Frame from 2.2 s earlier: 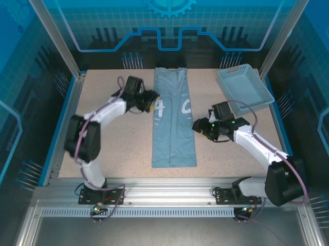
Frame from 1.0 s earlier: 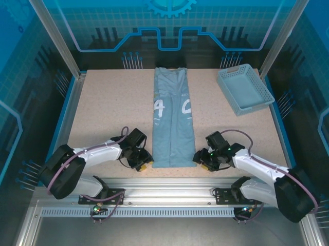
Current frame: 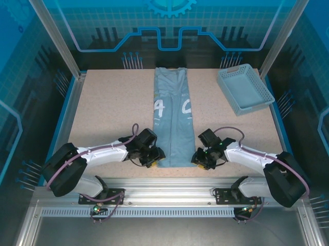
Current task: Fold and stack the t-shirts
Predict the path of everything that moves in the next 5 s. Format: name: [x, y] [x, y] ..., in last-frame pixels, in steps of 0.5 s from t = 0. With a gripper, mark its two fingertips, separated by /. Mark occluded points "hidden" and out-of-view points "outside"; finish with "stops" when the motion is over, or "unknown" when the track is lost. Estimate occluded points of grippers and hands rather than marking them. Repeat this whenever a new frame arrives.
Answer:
blue t-shirt with white lettering: [173, 120] [173, 120] [173, 120] [173, 120] [175, 124] [175, 127] [175, 129] [174, 127] [173, 122] [174, 115] [174, 109]
robot's left gripper: [157, 163]/[163, 159] [159, 162]/[164, 159] [153, 167]/[160, 163] [156, 164]/[156, 164] [158, 165]/[158, 165] [159, 168]/[159, 168] [155, 171]/[156, 171] [152, 169]/[152, 169] [150, 157]/[150, 157] [156, 129]/[156, 129] [163, 108]/[164, 107]
robot's right gripper: [193, 163]/[198, 165] [193, 164]/[197, 165] [189, 161]/[190, 161] [193, 162]/[193, 162] [195, 170]/[196, 170] [194, 172]/[194, 173] [197, 175]/[197, 175] [196, 170]/[196, 170] [193, 157]/[193, 157] [191, 129]/[192, 129] [190, 108]/[190, 108]

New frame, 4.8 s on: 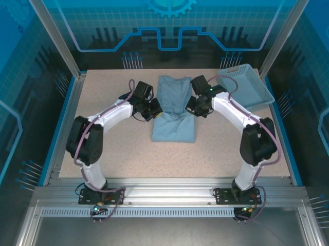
robot's left gripper: [161, 113]/[161, 113] [160, 106]/[163, 104] [151, 128]/[156, 123] [154, 122]/[159, 119] [158, 113]/[163, 109] [157, 111]/[162, 108] [159, 111]/[160, 111] [157, 108]/[157, 108] [156, 110]/[157, 109] [144, 132]/[152, 125] [148, 144]/[153, 137]
robot's right gripper: [191, 113]/[191, 113] [188, 101]/[195, 105] [195, 120]/[203, 124] [195, 113]/[202, 118] [193, 109]/[199, 113] [193, 109]/[198, 112] [194, 110]/[196, 111] [193, 108]/[193, 108] [193, 106]/[193, 107] [196, 118]/[204, 123] [190, 138]/[197, 144]

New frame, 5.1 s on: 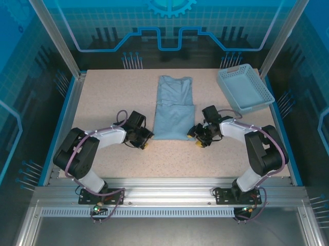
blue t-shirt with white lettering: [174, 110] [175, 111] [176, 113] [180, 125] [183, 135] [184, 136] [184, 136] [185, 136] [186, 136] [186, 122] [187, 118]
robot's left gripper: [148, 144]/[152, 138] [154, 138]/[154, 138] [156, 141]/[156, 141] [156, 155]/[157, 154] [150, 170]/[157, 163] [153, 171]/[160, 164] [160, 169]/[167, 162] [163, 168]/[163, 168] [166, 162]/[167, 162] [167, 131]/[167, 130] [172, 104]/[172, 104]
robot's right gripper: [189, 137]/[196, 143] [191, 137]/[191, 137] [191, 138]/[191, 139] [196, 156]/[196, 156] [201, 166]/[201, 166] [202, 167]/[202, 167] [202, 167]/[202, 167] [201, 168]/[202, 168] [203, 165]/[203, 165] [206, 137]/[206, 137] [204, 111]/[204, 111]

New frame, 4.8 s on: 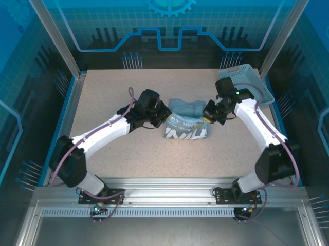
blue t-shirt with white lettering: [187, 120] [187, 116] [187, 114] [187, 114] [180, 109] [169, 99] [130, 90] [118, 86] [112, 84] stops
robot's left gripper: [170, 114]/[170, 114] [173, 93]/[175, 92] [167, 107]/[173, 100] [186, 135]/[191, 126] [188, 129]/[189, 125] [170, 113]/[170, 112] [128, 101]/[128, 101] [113, 96]/[113, 96] [111, 103]/[114, 88] [98, 112]/[110, 98] [96, 131]/[113, 126]
robot's right gripper: [205, 119]/[205, 119] [200, 97]/[205, 101] [203, 94]/[212, 99] [201, 110]/[208, 115] [199, 110]/[206, 115] [205, 102]/[211, 107] [196, 113]/[202, 117] [194, 113]/[200, 117] [193, 110]/[206, 117] [222, 111]/[240, 117] [223, 128]/[242, 129]

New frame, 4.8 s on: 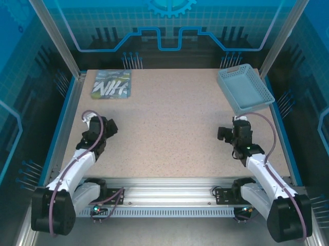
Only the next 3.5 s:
robot's left gripper: [92, 132]/[109, 123] [101, 121]/[118, 117] [102, 120]/[119, 117] [102, 116]/[119, 114] stops
robot's right gripper: [223, 129]/[242, 132] [220, 125]/[239, 126] [217, 117]/[235, 116] stops

